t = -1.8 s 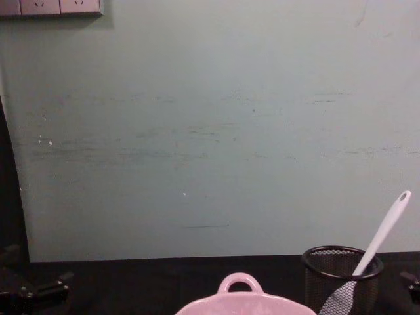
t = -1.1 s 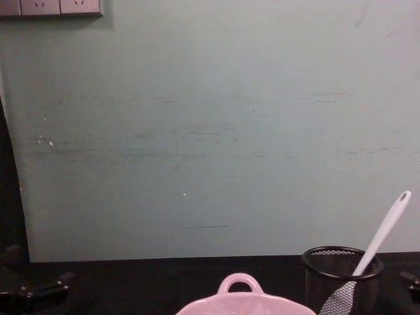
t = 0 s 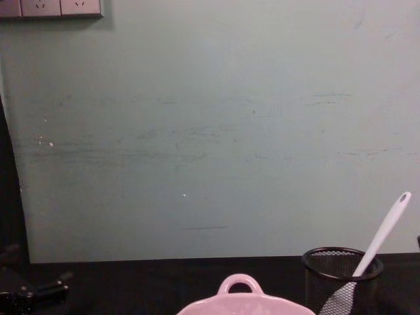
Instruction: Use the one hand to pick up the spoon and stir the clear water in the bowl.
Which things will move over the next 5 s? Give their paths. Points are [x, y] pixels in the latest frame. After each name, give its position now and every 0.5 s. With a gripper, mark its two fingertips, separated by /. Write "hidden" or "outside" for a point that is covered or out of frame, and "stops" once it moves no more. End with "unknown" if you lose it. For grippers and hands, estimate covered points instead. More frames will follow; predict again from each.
white silicone spatula: [362, 264] [362, 264] [362, 264] [362, 264] [362, 265] [362, 265] [362, 265] [361, 263] [372, 199] [347, 137] [286, 173]
robot's right gripper: outside [413, 215]/outside [392, 210]/outside [367, 201]/[405, 228] [361, 199]/[400, 224] [366, 202]/[394, 221] [376, 209]/[387, 216] [380, 210]/[386, 214] [390, 142]/[396, 145] [358, 69]/[364, 71] [275, 93]/[281, 92]

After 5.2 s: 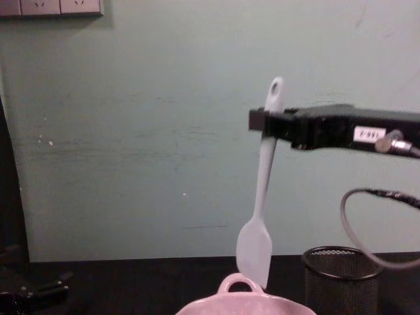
white silicone spatula: [262, 188] [240, 250] [239, 262] [239, 261] [238, 259] [236, 279] [209, 293] [210, 280] [245, 273] [248, 289] [207, 298]
robot's right gripper: [255, 119]/[261, 117] [228, 182]/[234, 179] [225, 194]/[231, 191] [225, 193]/[231, 189] [225, 189]/[231, 185] [226, 216]/[232, 212] [197, 227]/[203, 223] [194, 213]/[200, 209] [229, 211]/[235, 207] [234, 219]/[241, 214] [189, 232]/[196, 227]

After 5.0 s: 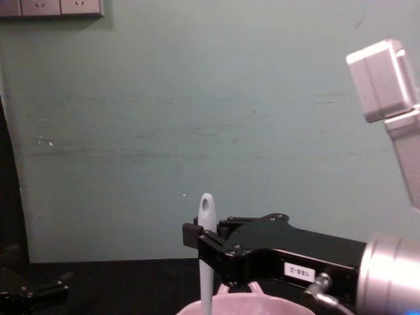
white silicone spatula: [207, 298] [227, 278] [262, 275] [250, 294] [249, 286] [248, 278] [250, 274] [251, 286] [209, 295] [219, 282] [261, 270]
robot's right gripper: [189, 232]/[196, 227] [213, 215]/[220, 212] [254, 210]/[260, 206] [226, 224]/[233, 220] [183, 225]/[190, 220] [196, 215]/[203, 212] [239, 209]/[245, 205] [239, 216]/[246, 211] [185, 223]/[193, 218] [203, 217]/[211, 213] [246, 206]/[253, 203]

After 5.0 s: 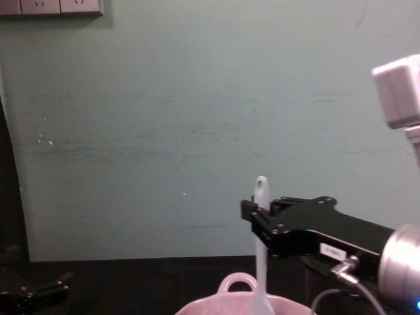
white silicone spatula: [261, 270] [266, 276] [207, 294] [218, 274] [264, 263] [255, 283] [253, 248] [292, 206] [343, 180] [358, 181] [357, 199]
robot's right gripper: [246, 206]/[253, 203] [254, 203]/[261, 199] [196, 220]/[204, 217] [202, 209]/[210, 205] [248, 198]/[256, 194] [247, 210]/[255, 207] [238, 177]/[246, 174] [281, 121]/[289, 120] [345, 106]/[353, 106] [365, 112]/[372, 114] [367, 136]/[374, 138]

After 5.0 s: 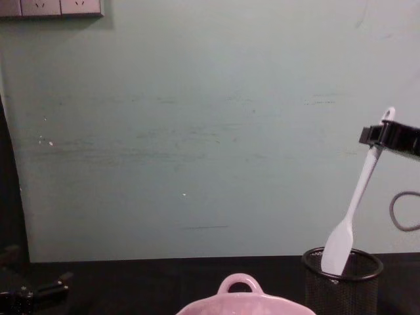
white silicone spatula: [357, 199] [362, 220] [366, 241] [367, 255] [364, 258] [364, 260] [366, 261] [369, 262] [374, 262] stops
robot's right gripper: [367, 136]/[374, 138] [374, 166]/[381, 169] [384, 190]/[390, 193] [382, 197]/[389, 200] [379, 201]/[385, 204] [372, 197]/[388, 205] [361, 191]/[397, 209] [354, 188]/[400, 209] [368, 194]/[419, 210] [392, 198]/outside [407, 212]/outside

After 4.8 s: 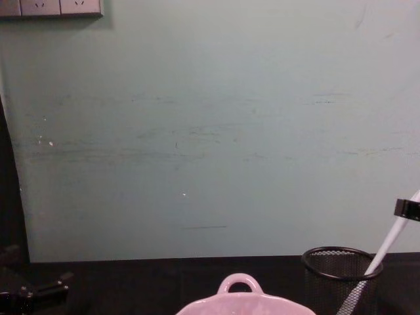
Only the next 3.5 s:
robot's right gripper: [400, 207]/outside outside outside outside outside stops

